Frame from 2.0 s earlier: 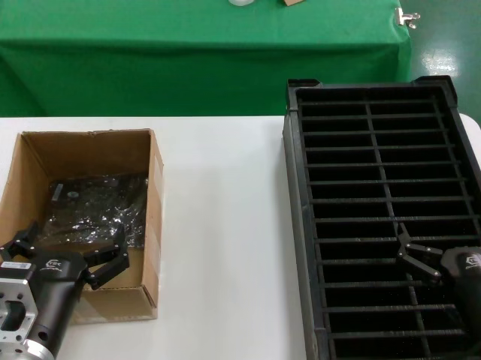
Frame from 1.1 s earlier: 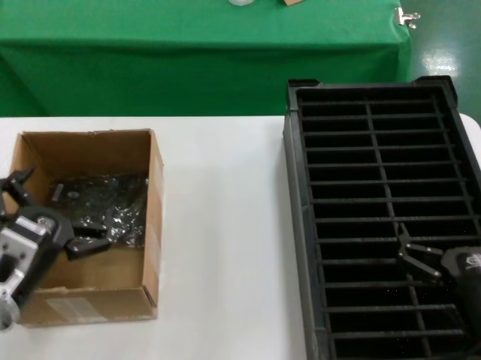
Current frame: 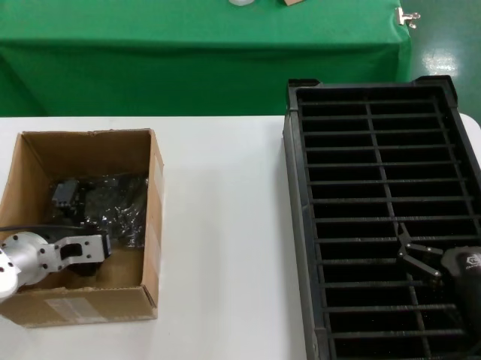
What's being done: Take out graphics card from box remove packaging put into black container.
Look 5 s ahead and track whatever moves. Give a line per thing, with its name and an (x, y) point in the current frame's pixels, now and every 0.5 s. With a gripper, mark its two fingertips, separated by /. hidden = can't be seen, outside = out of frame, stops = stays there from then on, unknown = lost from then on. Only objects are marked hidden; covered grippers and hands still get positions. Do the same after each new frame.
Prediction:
graphics card: (105, 212) (106, 212) (109, 208) (110, 201) (106, 193) (101, 187) (105, 176) (111, 162) (156, 187) (183, 183) (185, 182)
translucent antistatic bag: (98, 211) (98, 210) (102, 207) (103, 202) (98, 193) (94, 187) (103, 173) (114, 156) (155, 181) (185, 180) (186, 178)
robot's left gripper: (93, 190)/(103, 252) (96, 174)/(104, 232) (89, 172)/(95, 225) (82, 182)/(86, 213) (80, 188)/(82, 200) (72, 182)/(73, 187) (37, 152)/(39, 157) (59, 139)/(61, 144) (129, 159)/(131, 163) (156, 156)/(158, 160) (156, 156)/(158, 160)
robot's right gripper: (402, 227)/outside (402, 227)/outside (402, 227)/outside (402, 227)/outside (402, 227)/outside (402, 227)/outside (402, 227)/outside (402, 227)/outside (402, 227)/outside (399, 227)/(479, 218) (311, 228)/(388, 194)

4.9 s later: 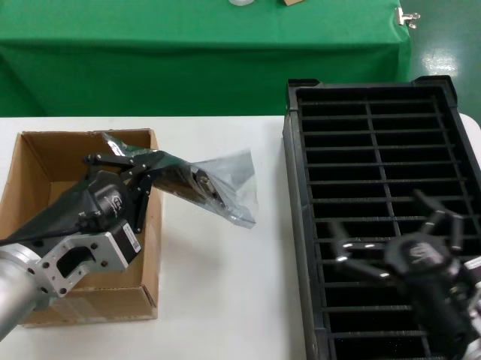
translucent antistatic bag: (186, 178) (186, 178) (186, 175) (186, 175) (186, 175) (186, 175) (186, 175) (185, 177) (183, 178) (182, 178) (177, 179)
robot's right gripper: (334, 224)/(412, 196) (246, 249)/(314, 199) (230, 222)/(278, 186) (251, 200)/(277, 180) (242, 204)/(250, 198) (221, 202)/(225, 199) (218, 198)/(221, 195) (214, 204)/(217, 201) (208, 200)/(213, 195) (200, 201)/(217, 183) (187, 208)/(210, 184)

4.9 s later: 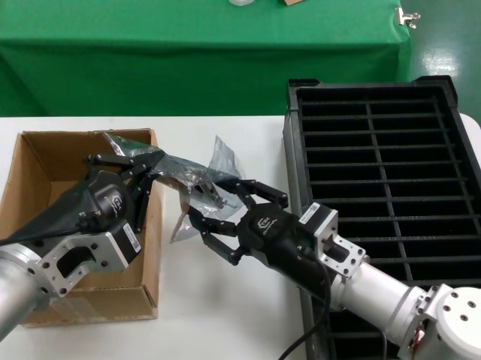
graphics card: (182, 183) (178, 183) (178, 183) (184, 180) (188, 178) (190, 173) (191, 176) (192, 172) (188, 175) (183, 178) (180, 181)
translucent antistatic bag: (177, 179) (174, 177) (174, 175) (179, 175) (183, 175) (187, 172) (187, 173) (188, 170) (185, 169) (182, 170) (180, 173)
robot's right gripper: (189, 207)/(213, 183) (190, 197)/(204, 183) (197, 195)/(204, 188) (202, 194)/(211, 186) (203, 193)/(223, 176) (211, 185)/(228, 172) (210, 190)/(227, 175) (211, 188)/(235, 169) (212, 181)/(228, 168) (209, 181)/(215, 175) (199, 189)/(211, 179)

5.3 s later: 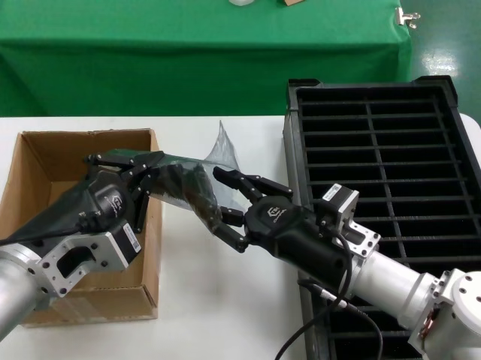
graphics card: (178, 182) (174, 184) (172, 185) (208, 184) (244, 182) (286, 191) (326, 206) (357, 249) (365, 277) (367, 285) (369, 285)
translucent antistatic bag: (180, 175) (175, 179) (174, 182) (179, 173) (184, 165) (188, 159) (192, 154) stops
robot's right gripper: (194, 195)/(214, 178) (190, 194)/(204, 181) (194, 190)/(200, 184) (220, 185)/(227, 178) (283, 189)/(290, 180) (361, 180)/(365, 168) (333, 200)/(334, 188) (371, 244)/(370, 232) (379, 266)/(376, 255) (378, 274)/(376, 263) (382, 273)/(380, 262)

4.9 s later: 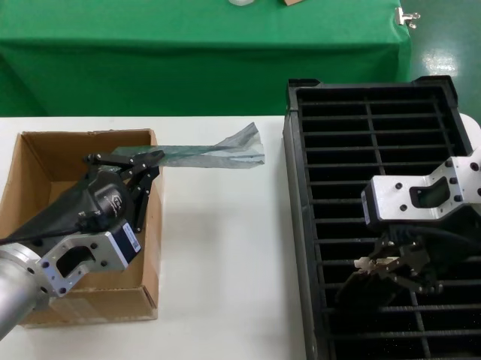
graphics card: (369, 285) (368, 285) (367, 284) (366, 283) (371, 285) (368, 291) (374, 299) stops
translucent antistatic bag: (192, 154) (192, 154) (192, 154) (192, 154) (192, 154) (192, 154) (194, 155) (206, 164) (218, 172) (227, 187) (223, 223)
robot's left gripper: (156, 156)/(158, 160) (156, 156)/(158, 160) (156, 156)/(158, 160) (156, 156)/(158, 160) (156, 156)/(158, 160) (156, 156)/(158, 160) (156, 156)/(158, 160) (156, 156)/(158, 160) (166, 161)/(168, 166) (195, 203)/(198, 206) (196, 239)/(200, 239)
robot's right gripper: (382, 273)/(380, 262) (379, 267)/(377, 256) (378, 271)/(376, 260) (384, 270)/(382, 259) (384, 272)/(382, 261) (378, 277)/(376, 266) (360, 268)/(356, 244) (290, 187)/(313, 141) (302, 178)/(351, 115) (298, 185)/(352, 115) (298, 186)/(352, 115)

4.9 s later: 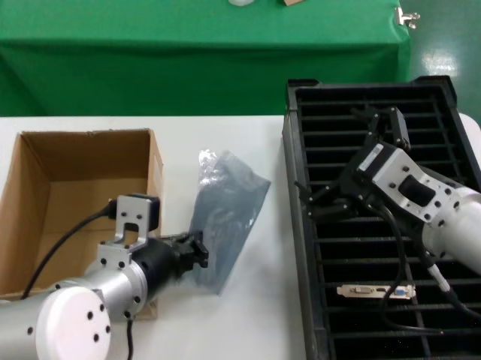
translucent antistatic bag: (224, 221) (221, 231) (221, 231) (220, 233) (220, 241) (229, 245) (236, 249) stops
robot's left gripper: (197, 234)/(201, 235) (199, 245)/(203, 244) (199, 245)/(203, 244) (199, 245)/(203, 244) (197, 246)/(205, 244) (188, 246)/(214, 239) (166, 204)/(219, 190) (119, 161)/(187, 140) (137, 153)/(211, 148) (135, 152)/(211, 157) (112, 163)/(189, 171)
robot's right gripper: (298, 186)/(352, 115) (298, 186)/(352, 116) (298, 186)/(352, 116) (298, 186)/(352, 116) (298, 186)/(352, 116) (298, 186)/(352, 116) (298, 186)/(352, 116) (294, 187)/(349, 118) (287, 189)/(348, 125) (297, 188)/(366, 134) (325, 189)/(401, 150)

